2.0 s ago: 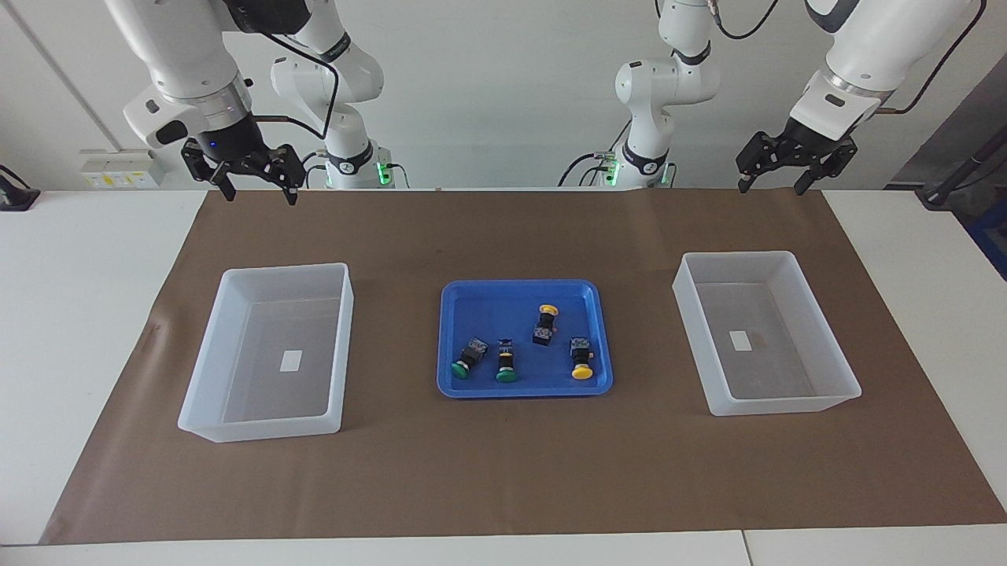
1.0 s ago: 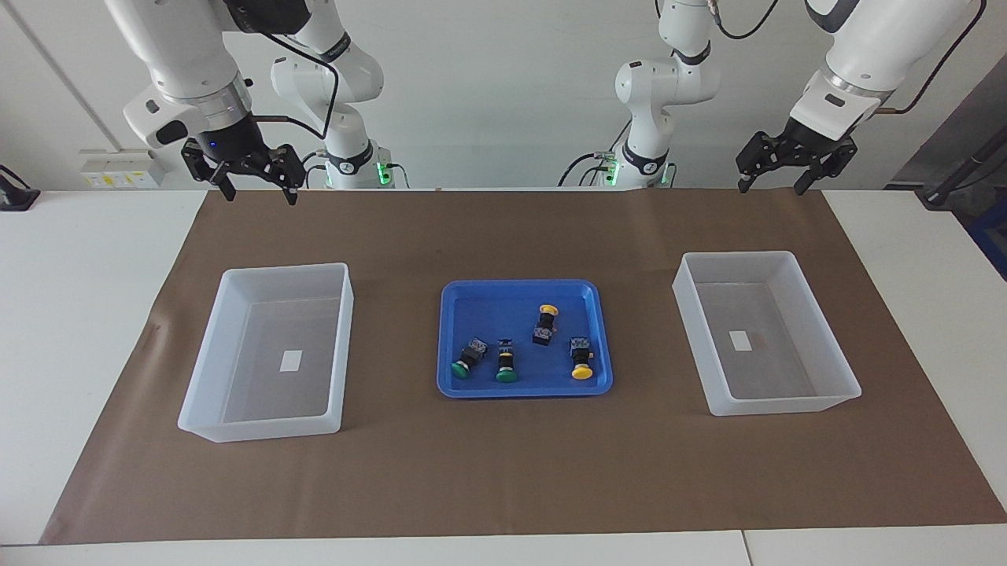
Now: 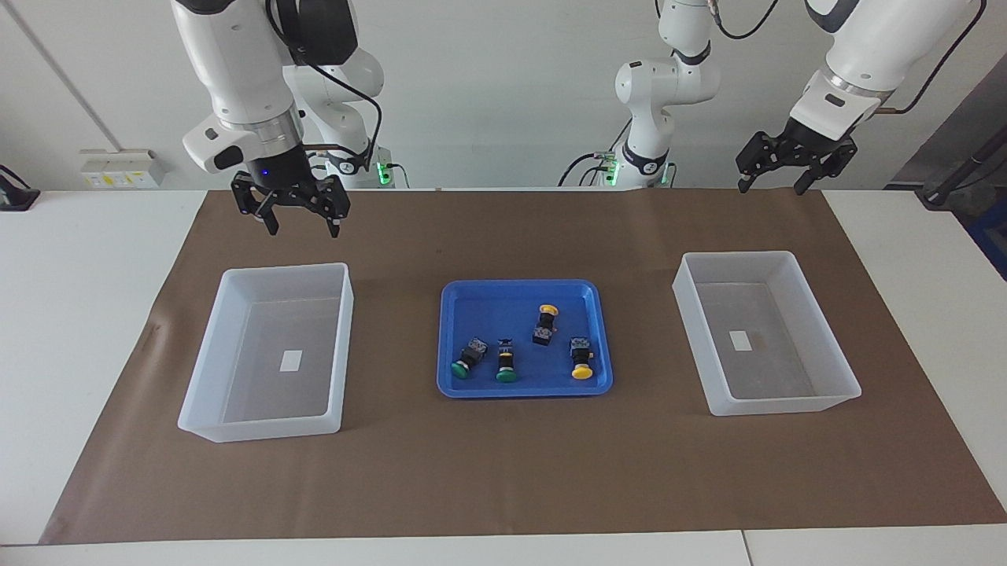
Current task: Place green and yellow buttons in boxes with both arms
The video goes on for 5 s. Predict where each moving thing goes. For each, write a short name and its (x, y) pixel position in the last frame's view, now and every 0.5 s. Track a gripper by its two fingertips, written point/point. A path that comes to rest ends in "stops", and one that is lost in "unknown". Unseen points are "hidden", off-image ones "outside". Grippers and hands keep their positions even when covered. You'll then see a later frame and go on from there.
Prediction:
green push button: (469, 358) (469, 358) (469, 358) (469, 358) (469, 358) (469, 358) (468, 356) (440, 336) (369, 330) (308, 351) (278, 375)
robot's left gripper: (746, 188)/(798, 190) (746, 188)/(798, 190) (746, 188)/(798, 190) (747, 189)/(799, 190) (754, 197)/(807, 199) (748, 205)/(801, 206) (741, 212)/(794, 213) (697, 238)/(747, 238) (608, 296)/(652, 292) (547, 315)/(589, 308) (529, 330)/(568, 321)
robot's right gripper: (278, 232)/(334, 234) (352, 274)/(402, 281) (420, 302)/(466, 314) (441, 325)/(479, 340) (456, 339)/(488, 353) (458, 348)/(483, 360) (467, 353)/(483, 360) (437, 330)/(454, 338) (357, 323)/(377, 328) (291, 350)/(313, 351) (266, 374)/(287, 374)

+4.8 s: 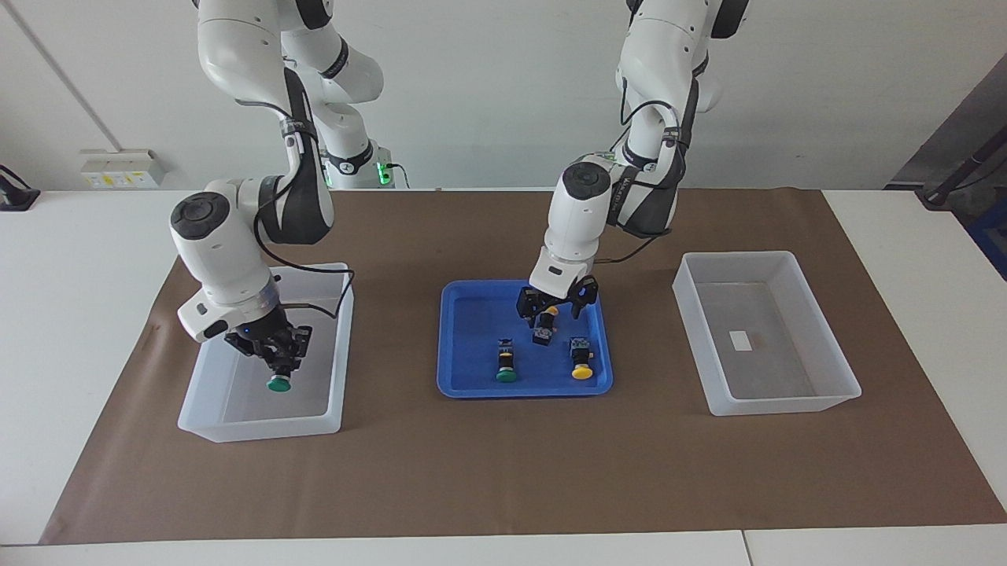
green push button: (282, 368) (272, 389) (269, 403) stops
green push button: (505, 362) (505, 362) (505, 362) (505, 362) (505, 362) (505, 362) (505, 362) (505, 362) (503, 362) (501, 362) (435, 356)
yellow push button: (544, 324) (544, 324) (544, 324) (542, 325) (543, 325) (599, 318) (703, 314) (786, 315) (765, 321) (744, 327) (744, 327)
robot's left gripper: (533, 326)/(573, 318) (525, 333)/(565, 325) (521, 332)/(559, 325) (522, 332)/(549, 326) (530, 333)/(548, 329) (583, 318)/(602, 313) (688, 303)/(707, 299) (777, 317)/(795, 314) (743, 323)/(762, 320) (738, 317)/(778, 312) (755, 293)/(802, 287)
robot's right gripper: (274, 364)/(295, 365) (258, 389)/(279, 389) (257, 402)/(278, 402) (244, 401)/(291, 401) (256, 369)/(310, 367) (344, 353)/(396, 352) (433, 351)/(481, 350) (479, 361)/(520, 361) (479, 362)/(515, 362) (491, 366)/(508, 366) (455, 357)/(471, 358)

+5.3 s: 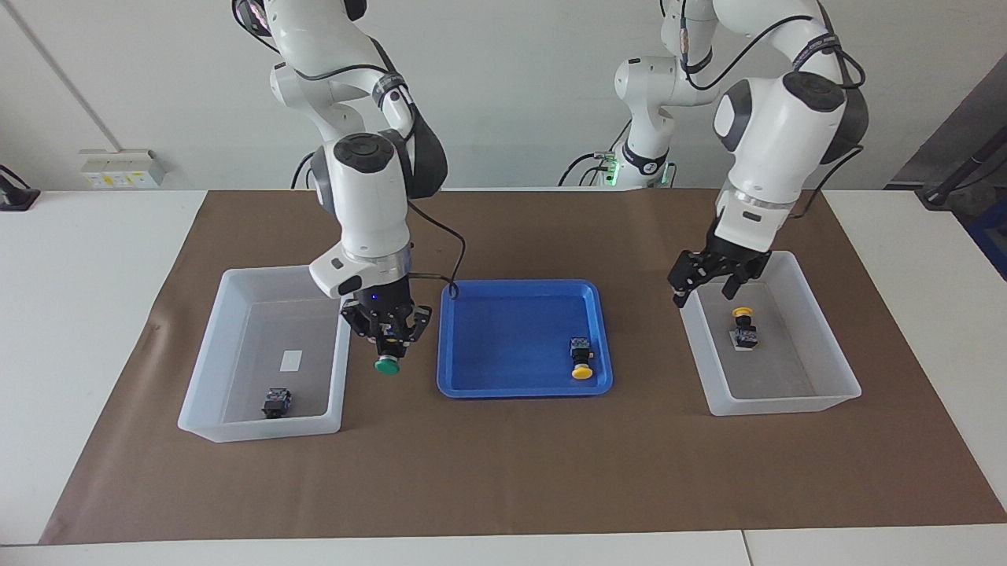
green push button: (389, 352) (305, 363) (253, 385) (247, 400) stops
yellow push button: (581, 358) (581, 358) (581, 358) (580, 358) (576, 360) (589, 356) (669, 334) (749, 319) (729, 312) (716, 314) (716, 314)
robot's left gripper: (682, 304)/(727, 296) (603, 351)/(645, 342) (561, 364)/(602, 355) (551, 359)/(591, 351) (558, 361)/(582, 356) (566, 361)/(584, 357) (662, 323)/(680, 317) (758, 314)/(776, 310) (719, 307)/(736, 305) (714, 306)/(751, 303) (742, 291)/(787, 289)
robot's right gripper: (382, 351)/(400, 353) (293, 359)/(312, 361) (247, 389)/(265, 390) (244, 401)/(260, 401) (241, 401)/(267, 401) (228, 395)/(278, 396) (246, 337)/(299, 342) (244, 284)/(300, 290) (240, 242)/(296, 248) (240, 241)/(297, 243) (231, 232)/(290, 234)

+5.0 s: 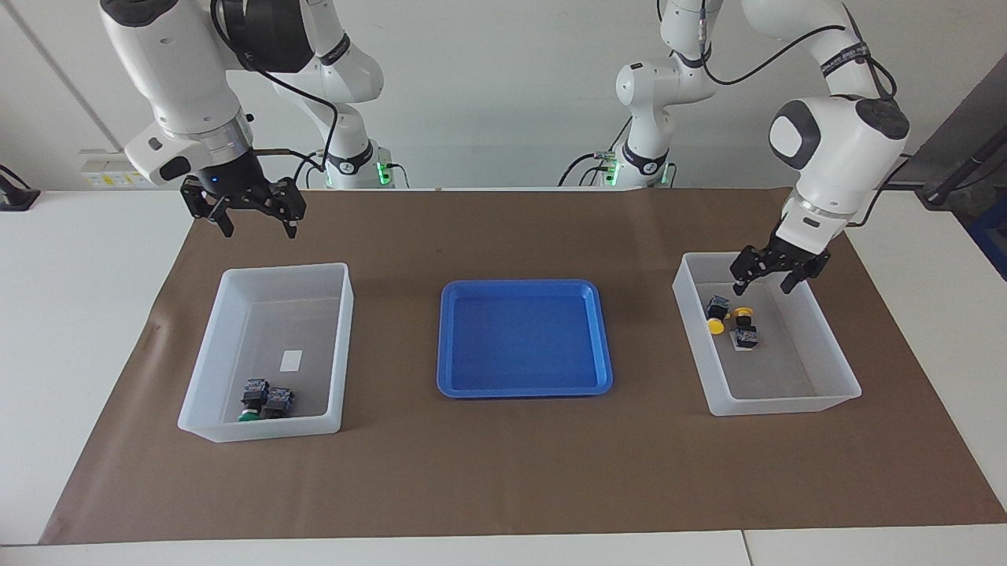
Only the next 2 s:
robot's left gripper: (741, 293)/(785, 291) (747, 241)/(798, 242) (759, 213)/(813, 214) (764, 194)/(819, 196) (762, 196)/(816, 198)
robot's right gripper: (231, 232)/(290, 234) (232, 234)/(290, 235) (221, 229)/(279, 231) stops

